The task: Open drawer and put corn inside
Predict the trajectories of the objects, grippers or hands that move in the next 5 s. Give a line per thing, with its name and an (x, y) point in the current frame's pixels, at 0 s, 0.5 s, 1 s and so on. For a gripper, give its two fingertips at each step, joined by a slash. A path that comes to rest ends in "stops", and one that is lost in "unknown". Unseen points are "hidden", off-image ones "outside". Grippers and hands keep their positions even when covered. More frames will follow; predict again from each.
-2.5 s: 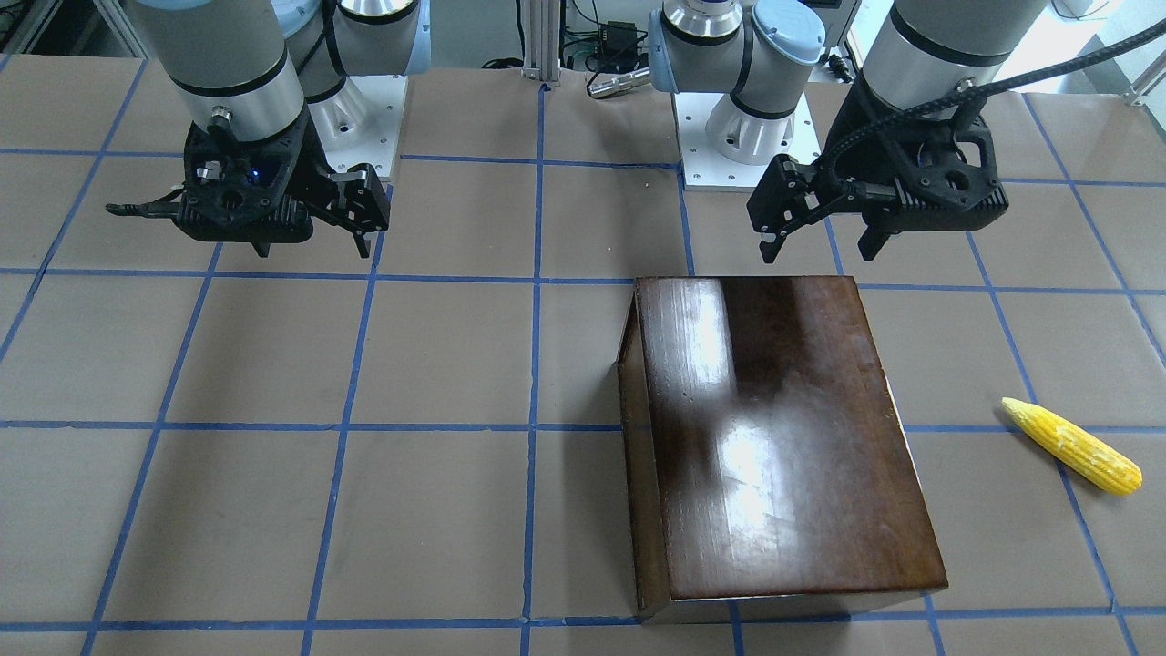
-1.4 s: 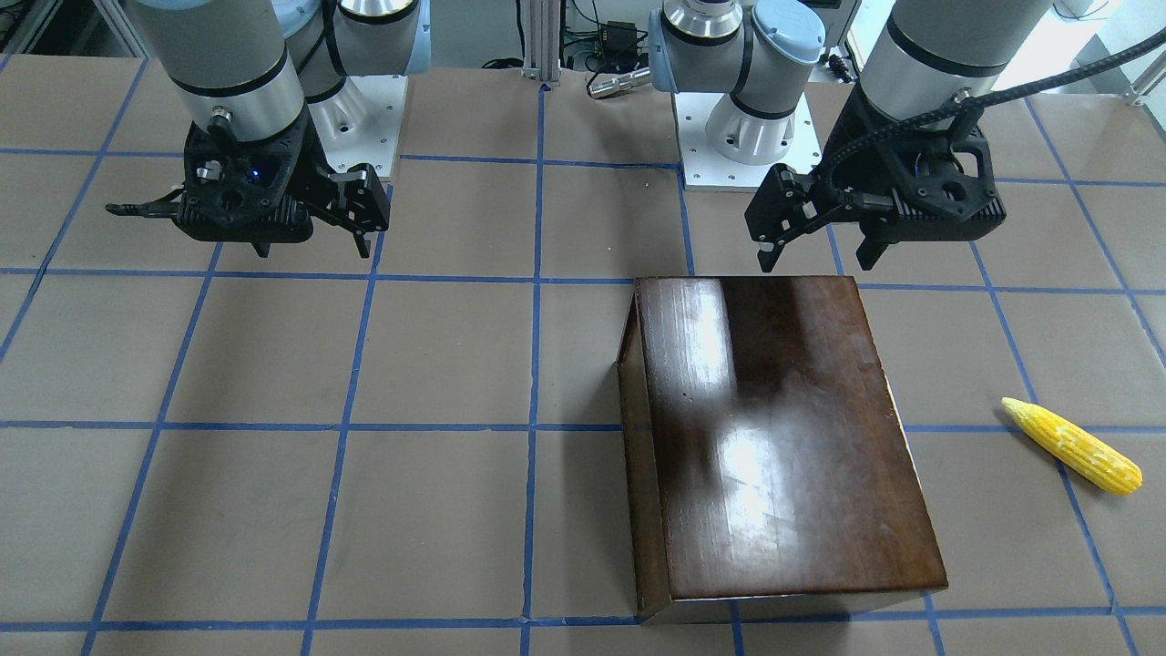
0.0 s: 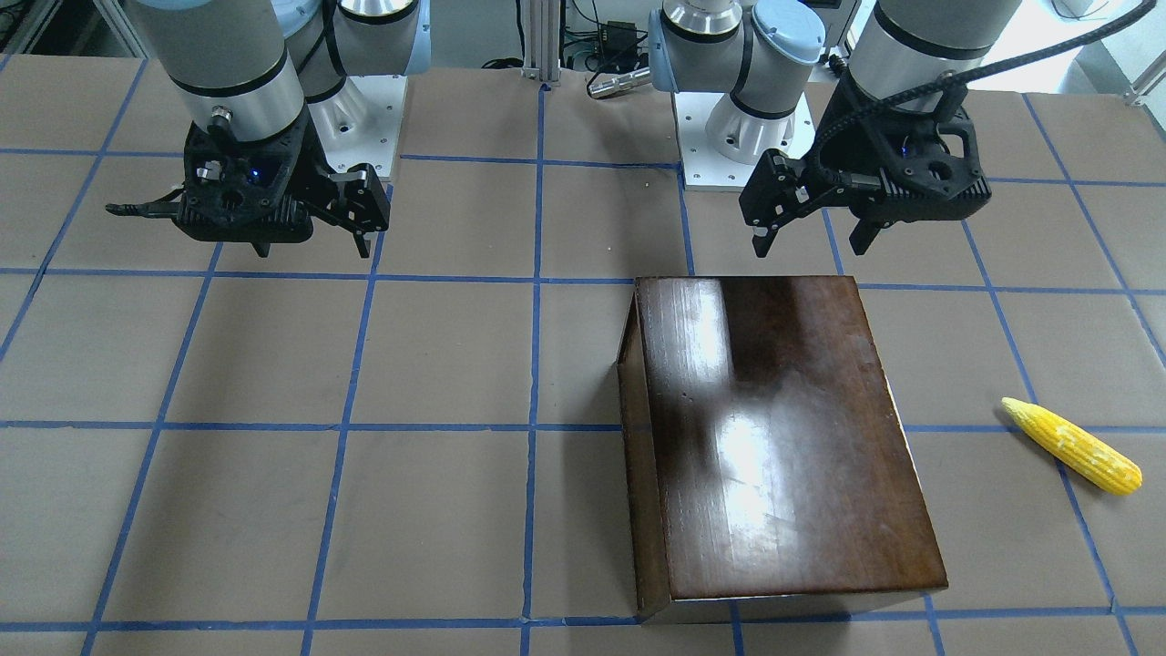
robot's left gripper: (848, 252)/(760, 254) (877, 255)/(788, 259) (936, 325)/(850, 328) (1024, 382)/(945, 382) (1007, 419)/(938, 413) (988, 428)/(929, 420) (970, 434)/(914, 425) (946, 434)/(892, 422) (940, 436)/(887, 423) stops

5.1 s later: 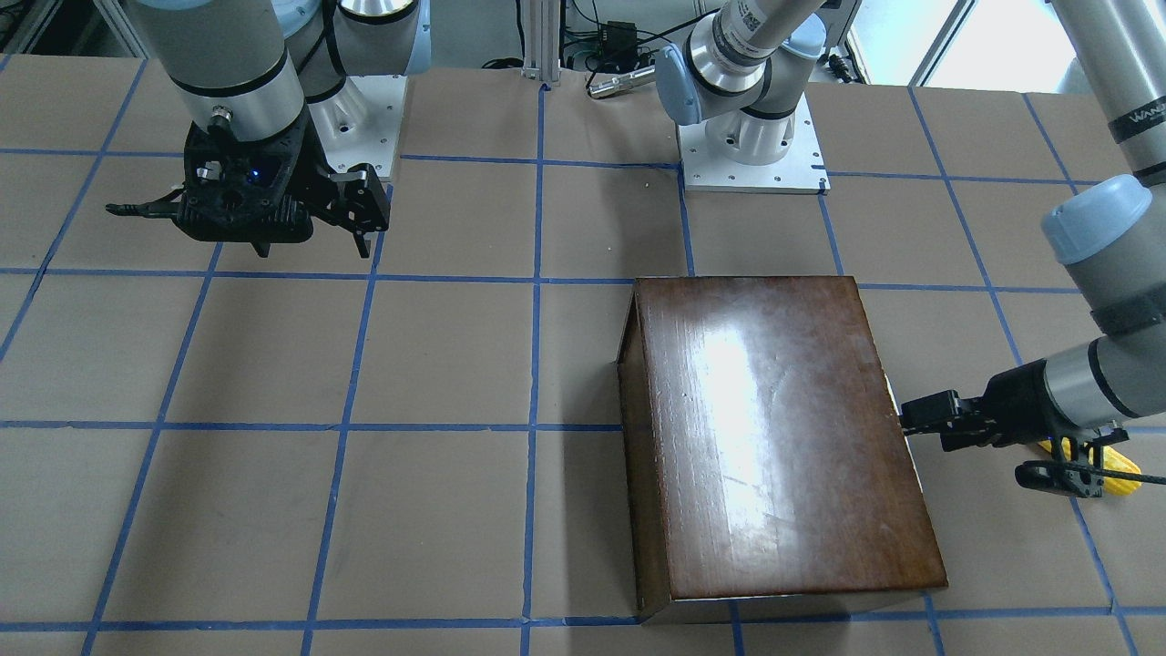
wooden drawer: hidden hidden (874, 437) (889, 437) (902, 437) (915, 437) (926, 436) (935, 435) (942, 434) stops
robot's left gripper: (936, 442)/(884, 431) (944, 443)/(892, 436) (949, 442)/(897, 436) (962, 445)/(908, 440) (977, 445)/(923, 442) (990, 444)/(936, 442) (1007, 439)/(955, 439) (1019, 438)/(966, 433) (1024, 439)/(973, 431) (1034, 435)/(984, 427) (1043, 432)/(991, 424)

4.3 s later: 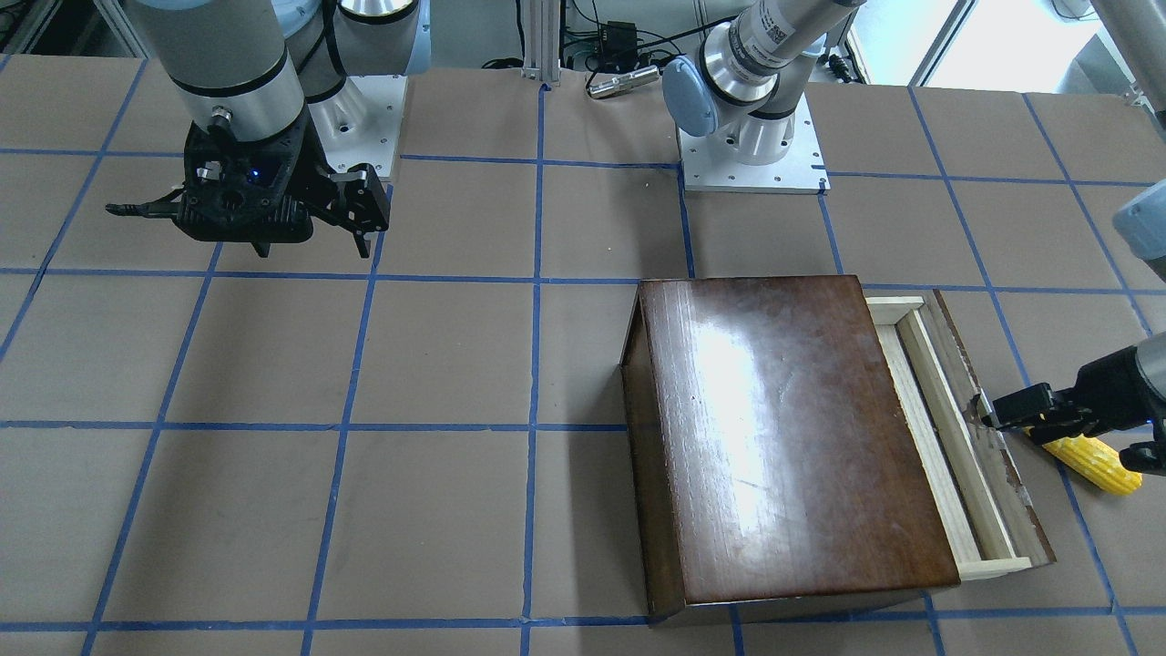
yellow corn cob: (1073, 446) (1073, 446) (1073, 446) (1073, 446) (1073, 446) (1073, 446) (1074, 446) (1077, 445) (1081, 442) (1091, 434) (1099, 418)
robot's left gripper: (1029, 437)/(979, 429) (1038, 434)/(988, 426) (1061, 430)/(1008, 422) (1128, 419)/(1071, 417) (1138, 431)/(1084, 441) (1133, 439)/(1084, 454) (1120, 449)/(1073, 465) (1108, 451)/(1068, 465) (1093, 456)/(1073, 463) (1099, 455)/(1085, 460) (1117, 436)/(1103, 440)

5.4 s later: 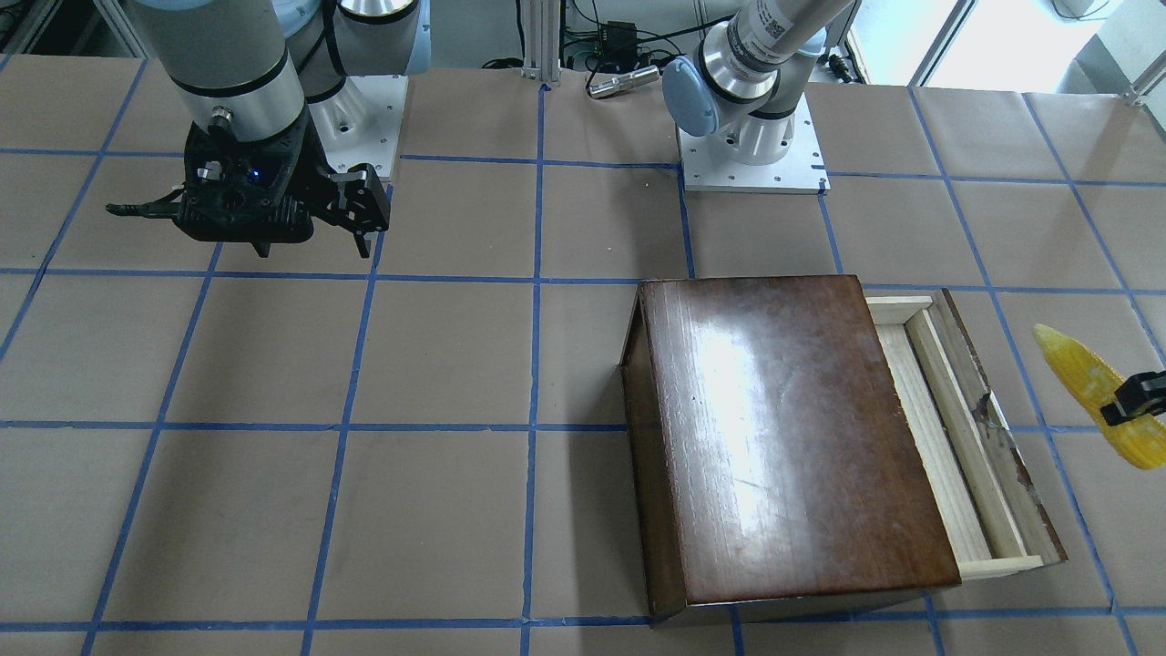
yellow corn cob: (1104, 397) (1045, 398) (986, 399) (955, 402) (949, 408) (948, 423) (947, 434) stops
robot's left gripper: (1122, 419)/(1105, 421) (1047, 414)/(1026, 412) (981, 423)/(960, 417) (958, 428)/(938, 422) (976, 436)/(925, 421) (1013, 430)/(936, 409) (999, 400)/(908, 380) (885, 327)/(790, 312) (832, 229)/(740, 219) (855, 238)/(761, 231) (870, 250)/(776, 247)

